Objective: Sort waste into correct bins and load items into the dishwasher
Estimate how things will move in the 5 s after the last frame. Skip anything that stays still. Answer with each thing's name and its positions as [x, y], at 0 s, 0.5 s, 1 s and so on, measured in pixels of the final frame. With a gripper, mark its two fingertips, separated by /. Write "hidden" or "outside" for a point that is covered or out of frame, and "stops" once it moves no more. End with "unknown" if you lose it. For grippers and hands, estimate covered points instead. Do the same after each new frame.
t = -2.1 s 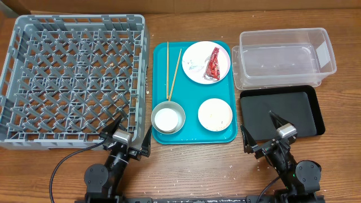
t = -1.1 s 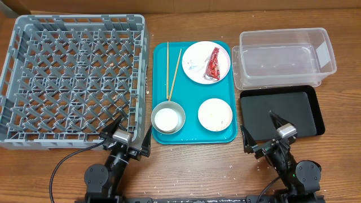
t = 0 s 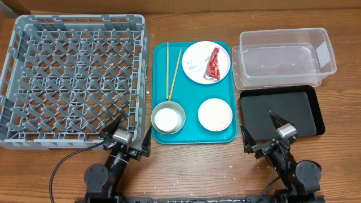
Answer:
crumpled white napkin: [196, 61] [196, 61] [196, 61] [196, 61] [196, 61] [196, 61] [196, 61] hidden [222, 41] [252, 17] hidden
robot's left gripper: [122, 116]/[150, 126] [122, 116]/[150, 126] [124, 111]/[154, 126] [119, 103]/[150, 117] [120, 84]/[151, 93] [123, 88]/[153, 97] [123, 88]/[153, 97] [123, 88]/[153, 97] [124, 88]/[153, 96] [125, 86]/[154, 93] [129, 85]/[156, 89]
robot's right gripper: [242, 125]/[269, 112] [242, 125]/[269, 112] [236, 131]/[261, 114] [238, 126]/[263, 107] [232, 95]/[256, 89] [222, 84]/[246, 81] [190, 57]/[209, 52] [191, 66]/[201, 64] [216, 38]/[216, 38] [254, 44]/[275, 48] [202, 59]/[219, 55]

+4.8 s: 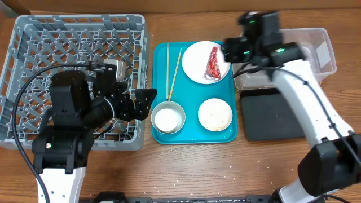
red wrapper: [213, 64] [213, 64] [210, 66] [208, 67] [206, 68] [209, 64] [227, 48] [255, 60] stops
robot's left gripper: [127, 85]/[155, 91] [133, 90]/[158, 89] [125, 91]/[155, 103] [114, 119]/[149, 139] [114, 120]/[148, 139] [114, 121]/[148, 139] [114, 122]/[148, 140] [114, 122]/[148, 140] [115, 126]/[149, 143] stops
robot's right gripper: [219, 50]/[237, 48] [209, 65]/[221, 63] [208, 71]/[218, 70] [212, 74]/[212, 74] [197, 53]/[217, 52] [204, 70]/[207, 70] [243, 42]/[243, 42] [240, 61]/[259, 64] [196, 107]/[214, 103] [199, 122]/[211, 119] [205, 117]/[206, 117]

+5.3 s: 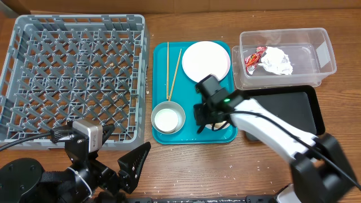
small pinkish-white bowl: [216, 114] [247, 103] [257, 104] [260, 102] [261, 100] [253, 89] [239, 93] [225, 101] [215, 107] [211, 112] [209, 114]
white rice: [217, 118] [252, 108] [265, 117] [266, 120] [265, 120] [264, 117] stops
robot's left gripper: [115, 126]/[149, 144] [115, 126]/[149, 144] [115, 126]/[149, 144] [115, 126]/[149, 144] [115, 126]/[149, 144] [115, 126]/[149, 144] [115, 126]/[149, 144] [115, 126]/[149, 144] [115, 126]/[149, 144] [115, 126]/[149, 143] [109, 130]/[144, 143]
robot's right gripper: [201, 116]/[201, 116] [240, 89]/[240, 89] [252, 93]/[252, 93] [259, 93]/[259, 93] [261, 90]/[261, 90] [255, 83]/[255, 83] [205, 91]/[205, 91] [213, 92]/[214, 92] [199, 117]/[202, 116] [185, 107]/[199, 101] [171, 122]/[184, 118]

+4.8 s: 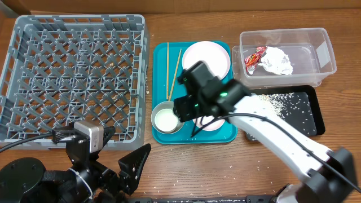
white cup: [166, 120] [166, 120] [166, 120] [169, 119] [186, 90] [187, 101] [188, 105] [179, 104] [129, 107] [119, 116] [109, 125]
robot's left gripper: [116, 129]/[149, 145] [86, 144]/[123, 140] [91, 137]/[126, 131] [100, 116]/[133, 112] [139, 88]/[161, 90] [174, 93]/[173, 104] [187, 106]/[184, 116] [182, 102]/[183, 110] [117, 118]/[134, 113] [85, 132]/[105, 123] [86, 133]/[115, 121]
robot's right gripper: [175, 113]/[189, 109] [174, 119]/[186, 116] [177, 117]/[182, 115] [180, 118]/[180, 118] [200, 86]/[200, 86] [200, 93]/[200, 93] [199, 95]/[199, 95] [204, 94]/[207, 83] [232, 90]/[242, 86] [236, 91]/[249, 89] [236, 93]/[249, 91]

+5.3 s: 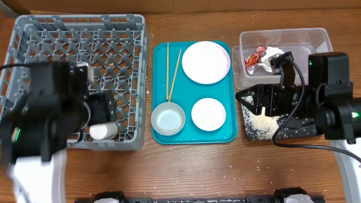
robot's left gripper: [86, 109]/[116, 104] [67, 134]/[111, 135] [70, 132]/[113, 134] [70, 133]/[113, 135] [70, 133]/[113, 135] [70, 133]/[113, 135] [70, 133]/[113, 135] [72, 133]/[115, 135] [127, 105]/[148, 103] [183, 106]/[198, 106] [181, 99]/[196, 100]
robot's right gripper: [237, 97]/[252, 95] [234, 101]/[256, 99] [234, 101]/[256, 99] [235, 101]/[258, 99] [253, 83]/[285, 73] [246, 123]/[274, 114] [244, 122]/[272, 112] stops

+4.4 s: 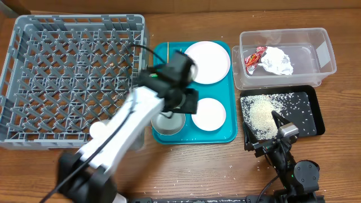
wooden chopstick: [168, 70] [168, 70] [168, 70] [168, 70] [153, 75] [139, 80] [130, 83] [130, 83] [130, 83] hidden [130, 83]
wooden chopstick: [175, 75] [175, 75] [175, 75] [175, 75] [175, 75] [175, 75] [175, 75] [174, 75] [166, 74] [145, 80] [130, 89]
robot's left gripper: [178, 106]/[196, 107] [185, 102]/[198, 103] [161, 74]/[176, 73] [162, 76]/[170, 76] [163, 80]/[164, 80] [130, 71]/[132, 71] [143, 64]/[159, 66] [167, 75]/[178, 78] [168, 85]/[168, 85] [125, 62]/[125, 62] [127, 82]/[129, 83]

